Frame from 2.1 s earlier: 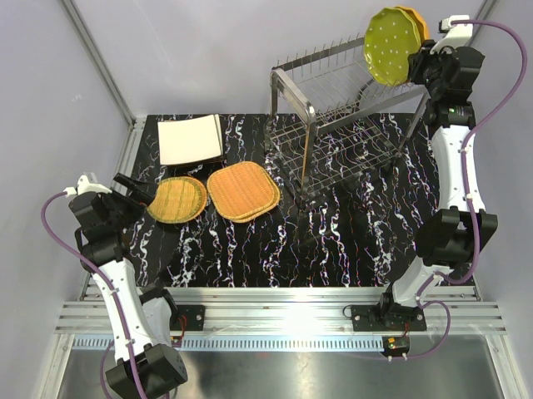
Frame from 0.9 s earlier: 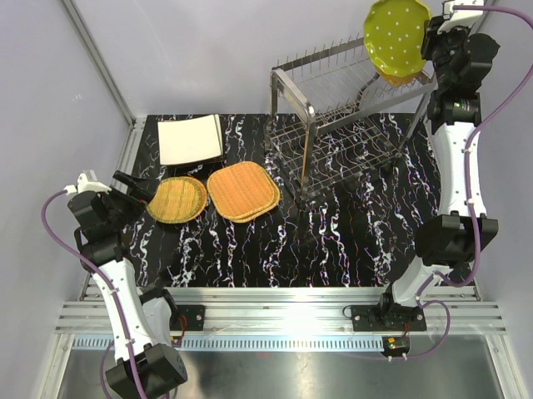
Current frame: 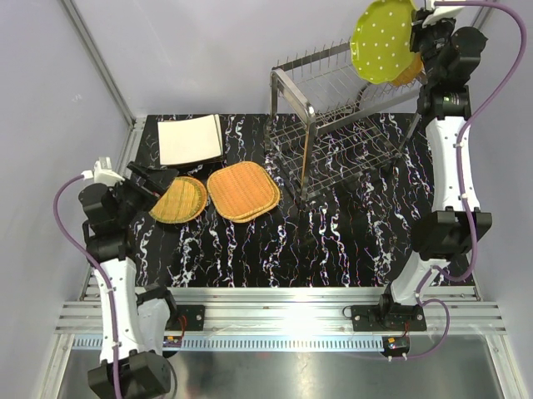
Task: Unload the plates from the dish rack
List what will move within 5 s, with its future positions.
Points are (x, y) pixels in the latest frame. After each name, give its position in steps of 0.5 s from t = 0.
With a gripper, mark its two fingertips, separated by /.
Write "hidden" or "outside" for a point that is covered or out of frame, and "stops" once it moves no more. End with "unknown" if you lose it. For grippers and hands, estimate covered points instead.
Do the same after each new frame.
green polka-dot plate: (384, 41) (380, 40) (373, 39) (362, 39) (350, 39) (340, 38) (329, 39) (318, 45) (308, 59) (296, 87) (279, 140)
robot's left gripper: (163, 186)/(176, 170) (190, 172)/(202, 158) (226, 138)/(238, 128) (263, 120)/(274, 109) (278, 101)/(288, 88) (286, 90)/(295, 77) (287, 87)/(296, 74) (288, 83)/(295, 70) (291, 77)/(291, 72) (280, 100)/(280, 99) (259, 154)/(259, 153)
robot's right gripper: (414, 11)/(419, 9) (411, 9)/(416, 8) (407, 4)/(412, 2) (392, 5)/(396, 3) (375, 6)/(380, 3) outside outside outside (335, 15)/(340, 11) (329, 42)/(333, 39) (329, 89)/(363, 63)

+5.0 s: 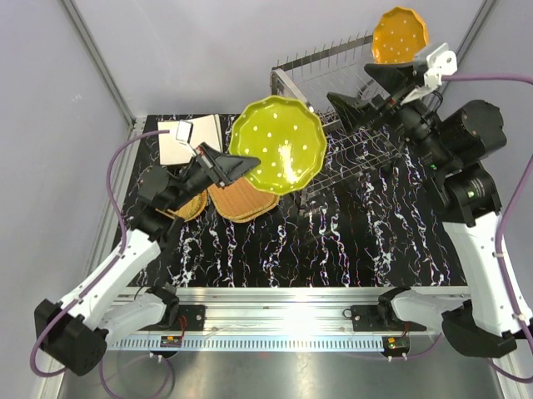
green polka-dot plate: (277, 145) (284, 210) (297, 248) (305, 252) stops
robot's left gripper: (258, 158)/(258, 158) (261, 217)/(262, 216) (276, 245)/(279, 245) (286, 249)/(289, 248) (271, 229)/(292, 231) (240, 199)/(266, 203) (203, 187)/(233, 188) (199, 196)/(228, 195) stops
robot's right gripper: (331, 92)/(365, 65) (356, 106)/(394, 87) (361, 108)/(399, 95) (362, 114)/(398, 102) (364, 113)/(400, 101) (381, 72)/(420, 62) (412, 51)/(447, 46) (412, 49)/(439, 47) (412, 46)/(432, 44) (408, 46)/(421, 43) (411, 43)/(420, 41)

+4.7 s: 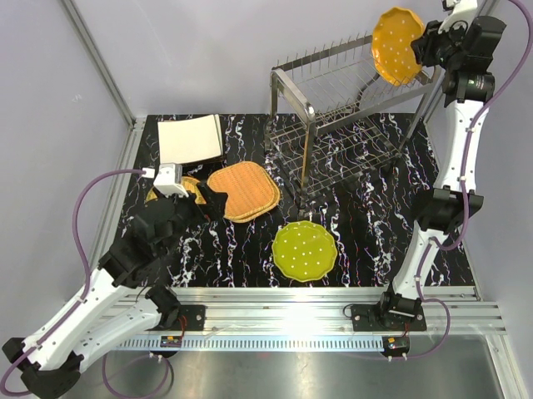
orange polka-dot plate: (399, 46) (398, 45) (399, 42) (402, 35) (401, 23) (394, 19) (370, 23) (324, 52) (284, 96) (270, 132) (259, 161)
robot's left gripper: (196, 194)/(225, 193) (196, 195)/(225, 194) (196, 195)/(225, 194) (196, 194)/(225, 192) (200, 190)/(228, 189) (209, 183)/(234, 183) (229, 169)/(252, 170) (244, 144)/(259, 145) (246, 133)/(255, 133) (242, 136)/(243, 136) (233, 166)/(234, 166)
robot's right gripper: (411, 44)/(419, 41) (411, 42)/(419, 39) (412, 30)/(420, 27) (417, 18)/(426, 14) (418, 1)/outside outside outside (348, 18)/(353, 17) (295, 73)/(298, 72) (279, 99)/(282, 97) (289, 111)/(307, 88)

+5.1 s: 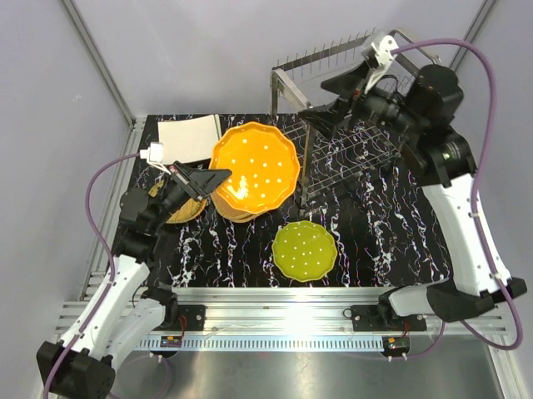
orange polka-dot plate: (255, 167) (271, 215) (290, 236) (299, 244) (305, 248) stops
robot's left gripper: (229, 170)/(230, 170) (249, 207)/(250, 207) (272, 233)/(274, 232) (283, 241)/(286, 240) (286, 238)/(292, 235) (274, 221)/(295, 220) (236, 192)/(263, 196) (177, 185)/(208, 180) (161, 203)/(191, 193) (154, 211)/(183, 199) (154, 214)/(184, 202)
robot's right gripper: (300, 111)/(321, 84) (340, 118)/(368, 98) (348, 122)/(377, 103) (350, 124)/(380, 107) (352, 125)/(382, 109) (354, 125)/(383, 108) (365, 121)/(398, 110) (396, 129)/(433, 133) (406, 169)/(442, 176) (406, 180)/(440, 187) (405, 180)/(439, 188)

